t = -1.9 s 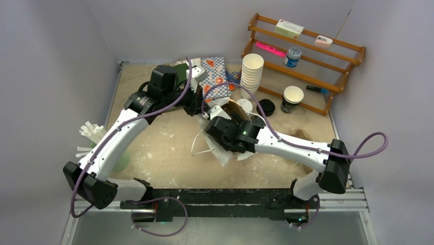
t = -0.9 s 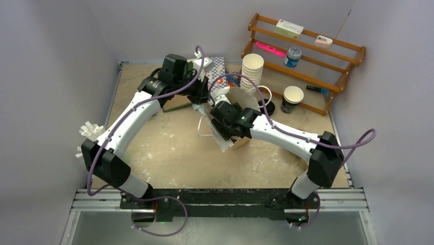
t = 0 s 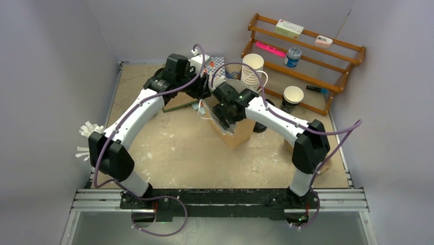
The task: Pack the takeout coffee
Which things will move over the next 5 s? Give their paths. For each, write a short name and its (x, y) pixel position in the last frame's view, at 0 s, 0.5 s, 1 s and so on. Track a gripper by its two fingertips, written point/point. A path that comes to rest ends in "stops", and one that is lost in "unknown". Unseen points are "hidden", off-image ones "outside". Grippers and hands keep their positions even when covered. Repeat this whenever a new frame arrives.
brown paper bag: (231, 114) (231, 114) (231, 114) (231, 114) (231, 114) (231, 114) (231, 114) (231, 114) (222, 110) (198, 112) (171, 120)
coffee cup with white lid: hidden hidden hidden (235, 125) (235, 125) (235, 125) (235, 125) (235, 125) (225, 121) (214, 118) (163, 132)
robot's left gripper: (206, 91)/(211, 94) (199, 85)/(208, 90) (198, 84)/(206, 88) (197, 83)/(205, 87) (196, 84)/(204, 89) (189, 81)/(199, 86) (194, 104)/(202, 105) (208, 113)/(216, 114) (201, 98)/(202, 98) (174, 85)/(175, 85) (153, 89)/(159, 89)
robot's right gripper: (227, 126)/(241, 118) (227, 127)/(240, 118) (227, 126)/(240, 118) (226, 128)/(243, 119) (223, 121)/(241, 112) (219, 94)/(238, 86) (241, 90)/(264, 84) (248, 99)/(257, 97) (246, 94)/(246, 94) (212, 98)/(212, 98) (193, 102)/(205, 97)

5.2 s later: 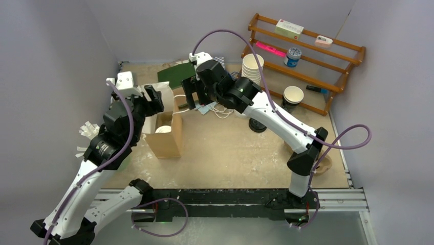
tall stack of paper cups: (251, 76) (251, 76) (251, 76) (251, 76) (252, 76) (254, 75) (255, 76) (256, 80) stops
robot's left gripper: (140, 94)/(159, 91) (131, 69)/(149, 70) (202, 57)/(210, 61) (220, 52)/(226, 56) (221, 51)/(228, 55) (228, 57)/(234, 60) (230, 57)/(237, 61) (229, 56)/(236, 61) (231, 59)/(238, 64) (221, 52)/(229, 58) (222, 57)/(230, 63)
robot's right gripper: (188, 99)/(208, 91) (208, 68)/(225, 64) (257, 54)/(266, 55) (259, 61)/(265, 62) (263, 59)/(263, 59) (266, 55)/(266, 55) (265, 58)/(265, 58) (267, 60)/(267, 60) (272, 41)/(272, 41) (273, 36)/(276, 37) (270, 57)/(275, 58)

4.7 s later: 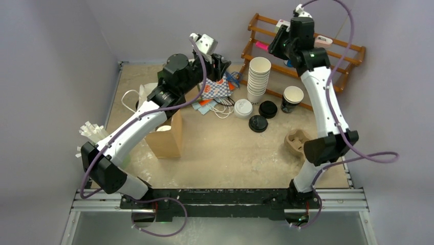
green paper cup: (259, 69) (259, 69) (259, 69) (259, 69) (256, 67) (256, 63) (256, 61) (250, 92) (236, 129) (234, 132) (233, 133)
robot's left gripper: (222, 56)/(230, 61) (225, 60)/(233, 66) (225, 61)/(233, 66) (225, 61)/(233, 67) (225, 61)/(233, 66) (225, 61)/(233, 66) (225, 62)/(233, 67) (223, 64)/(232, 70) (227, 119)/(235, 126) (219, 128)/(229, 135) (217, 130)/(228, 138)
robot's right gripper: (270, 47)/(275, 49) (271, 57)/(275, 58) (270, 58)/(275, 59) (269, 61)/(273, 62) (268, 62)/(268, 62) (268, 58)/(268, 58) (271, 39)/(271, 39) (267, 65)/(267, 65) (245, 122)/(245, 122) (240, 120)/(240, 120) (238, 121)/(245, 121)

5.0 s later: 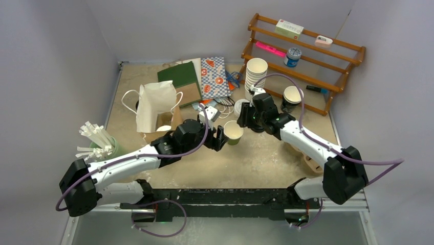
black cup lid: (258, 123) (258, 123) (258, 123) (258, 123) (258, 123) (258, 123) (258, 123) (258, 117) (255, 116) (244, 125) (245, 129)
robot's left gripper: (217, 130)/(229, 138) (220, 138)/(233, 147) (216, 141)/(229, 150) (214, 139)/(227, 147) (213, 139)/(226, 147) (213, 139)/(226, 147) (212, 140)/(225, 148) (212, 140)/(225, 148) (207, 135)/(218, 140) (212, 129)/(216, 130) (215, 128)/(218, 129)
robot's right gripper: (238, 121)/(246, 121) (246, 120)/(265, 121) (246, 118)/(265, 119) (249, 120)/(267, 121) (251, 121)/(267, 122) (251, 121)/(267, 122) (251, 121)/(266, 123) (253, 116)/(268, 117) (249, 115)/(265, 115) (238, 125)/(252, 122) (232, 130)/(245, 126)

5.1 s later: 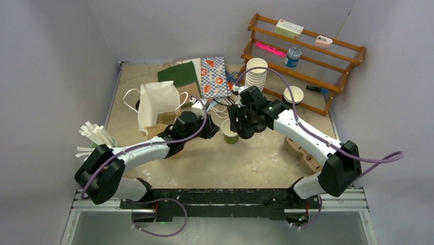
black cup lid: (245, 130) (251, 127) (251, 128) (251, 128) (252, 126) (254, 121) (255, 116) (257, 112) (256, 115) stops
robot's left gripper: (216, 127)/(219, 128) (218, 125)/(221, 126) (217, 124)/(219, 125) (219, 124)/(221, 126) (219, 125)/(221, 126) (219, 126)/(221, 127) (235, 125)/(239, 131) (249, 127)/(249, 141) (259, 127)/(257, 133) (262, 127)/(261, 132) (262, 128)/(262, 129)
robot's right gripper: (232, 129)/(244, 124) (232, 127)/(247, 122) (254, 120)/(263, 121) (255, 125)/(261, 126) (257, 125)/(261, 126) (260, 127)/(260, 127) (265, 117)/(265, 117) (270, 113)/(270, 113) (269, 118)/(269, 118) stops

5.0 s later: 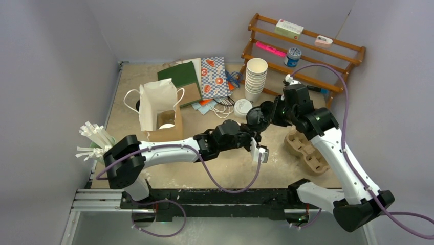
black cup lid: (257, 117) (252, 114) (247, 111) (243, 108) (243, 106) (244, 103) (245, 102) (245, 102) (246, 102) (242, 112) (241, 121)
robot's left gripper: (263, 128)/(263, 129) (261, 126)/(261, 127) (251, 116)/(251, 116) (246, 106)/(246, 106) (244, 102)/(244, 102) (243, 98)/(243, 98) (244, 98)/(244, 98) (244, 98)/(244, 98) (232, 93)/(236, 95) (219, 95)/(228, 98) (218, 104)/(227, 107)
robot's right gripper: (267, 117)/(271, 118) (270, 108)/(290, 111) (262, 115)/(281, 114) (251, 123)/(266, 114) (244, 110)/(254, 105) (233, 115)/(243, 109) (235, 109)/(246, 105) (236, 109)/(246, 105) (238, 108)/(249, 106) (235, 119)/(250, 117) (235, 128)/(250, 124)

